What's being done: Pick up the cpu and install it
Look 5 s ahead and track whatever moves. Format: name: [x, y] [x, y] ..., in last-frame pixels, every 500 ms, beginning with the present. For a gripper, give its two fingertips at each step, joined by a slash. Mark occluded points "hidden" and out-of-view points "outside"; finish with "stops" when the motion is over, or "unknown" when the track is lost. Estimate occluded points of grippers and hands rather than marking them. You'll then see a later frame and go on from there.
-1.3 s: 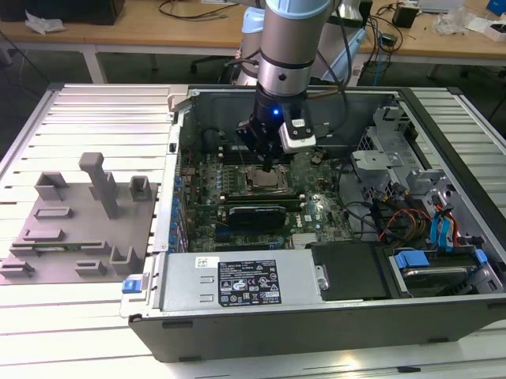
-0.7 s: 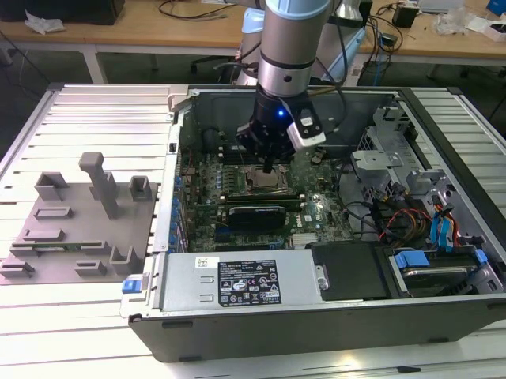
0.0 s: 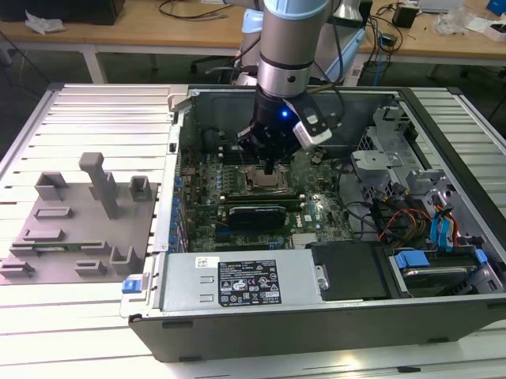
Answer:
gripper: [268, 173]/[267, 173] [266, 176]/[266, 176] [263, 177]/[263, 177] [262, 177]/[262, 177] [261, 177]/[261, 177] [257, 179]/[257, 179] [254, 180]/[254, 180] stops

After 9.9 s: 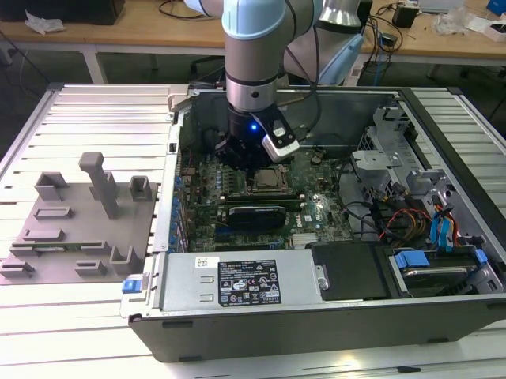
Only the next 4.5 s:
gripper: [249, 183]/[249, 183] [249, 182]/[249, 182] [250, 178]/[249, 178] [250, 176]/[250, 176] [258, 176]/[257, 176] [265, 175]/[265, 175] [266, 171]/[265, 171] stops

